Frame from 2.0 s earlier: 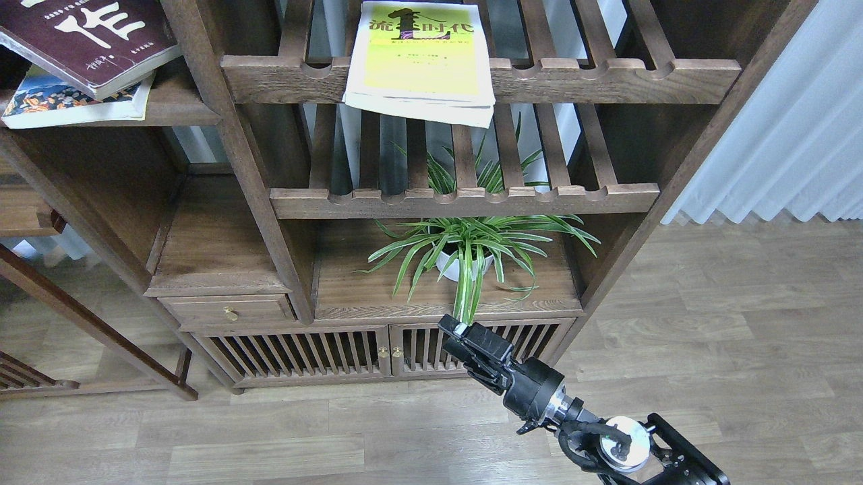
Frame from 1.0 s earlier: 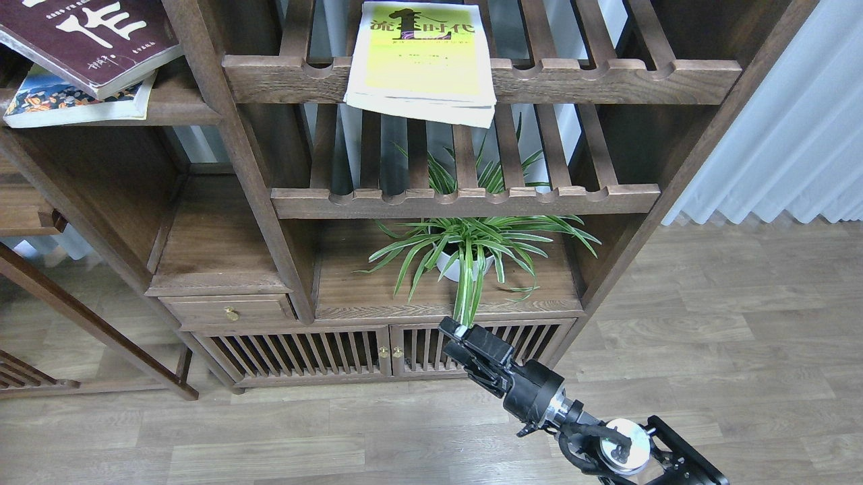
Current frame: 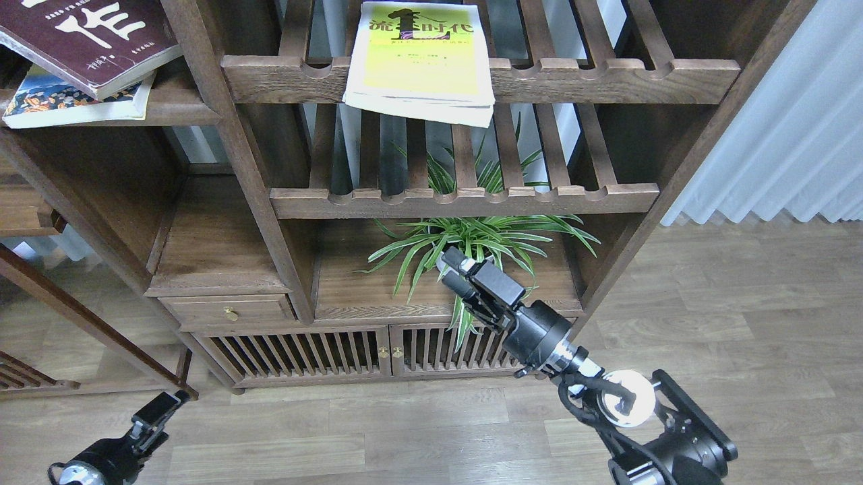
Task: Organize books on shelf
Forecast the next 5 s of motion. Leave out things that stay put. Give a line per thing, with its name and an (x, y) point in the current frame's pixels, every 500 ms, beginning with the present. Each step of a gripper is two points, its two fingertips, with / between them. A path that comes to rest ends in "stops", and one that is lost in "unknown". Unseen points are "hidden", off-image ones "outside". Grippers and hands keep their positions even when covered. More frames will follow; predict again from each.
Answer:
yellow-green book: (421, 62) (421, 62) (421, 62) (420, 62) (419, 56) (419, 48) (419, 47) (453, 101) (498, 175) (487, 221) (414, 280)
robot's left gripper: (172, 401)/(212, 434) (189, 410)/(229, 442) (185, 421)/(225, 453) (183, 426)/(224, 457) (183, 424)/(224, 456) (184, 424)/(224, 456) (184, 425)/(224, 458) (181, 420)/(223, 451) (189, 417)/(230, 448) (252, 373)/(292, 407) (314, 321)/(356, 360)
robot's right gripper: (467, 233)/(428, 274) (465, 155)/(421, 196) (457, 111)/(410, 156) (453, 73)/(403, 119) (451, 75)/(411, 113) (444, 65)/(423, 85) (436, 56)/(434, 57) (485, 79)/(483, 81) (544, 203)/(543, 204) (477, 274)/(476, 276) (438, 290)/(437, 291)

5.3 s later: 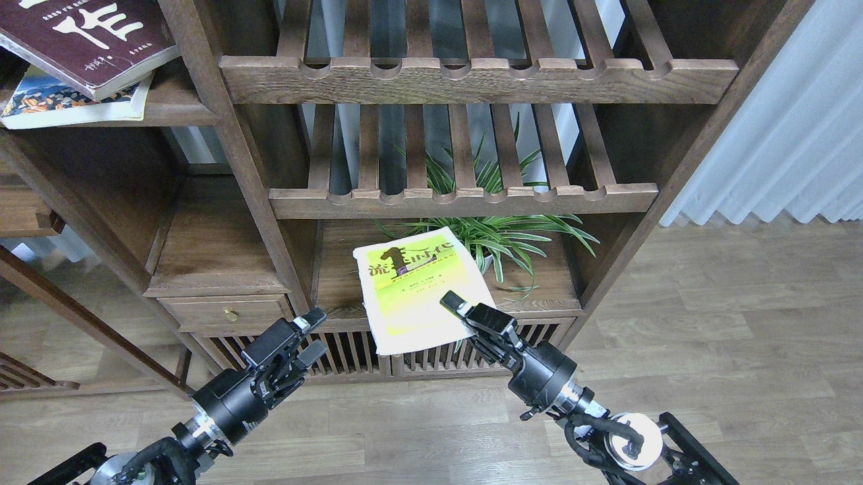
yellow-green book: (421, 290) (405, 303) (399, 292) (406, 268) (384, 291) (317, 284) (236, 215) (194, 155) (88, 39) (25, 12) (23, 6)
robot's left gripper: (307, 308)/(350, 350) (313, 287)/(357, 324) (366, 273)/(407, 305) (394, 264)/(396, 265) (393, 297)/(393, 297) (310, 286)/(310, 286) (236, 229)/(237, 230) (174, 149)/(175, 150) (65, 33)/(66, 35) outside outside
robot's right gripper: (444, 300)/(443, 301) (426, 310)/(425, 312) (419, 303)/(418, 304) (418, 302)/(417, 303) (432, 297)/(411, 324) (447, 291)/(418, 328) stops

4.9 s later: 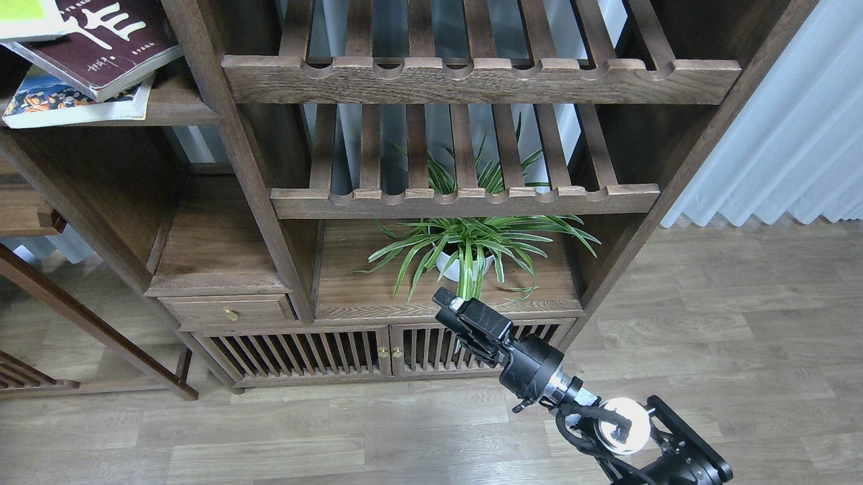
yellow-green book: (19, 7) (47, 4) (70, 2) (106, 6) (115, 16) (102, 19) (67, 19) (89, 19) (87, 19) stops
maroon book: (88, 35) (88, 35) (88, 35) (88, 37) (84, 27) (91, 42) (61, 53) (82, 48) stops
robot's left gripper: outside outside outside outside outside outside outside outside outside (116, 297)/(157, 336) unknown

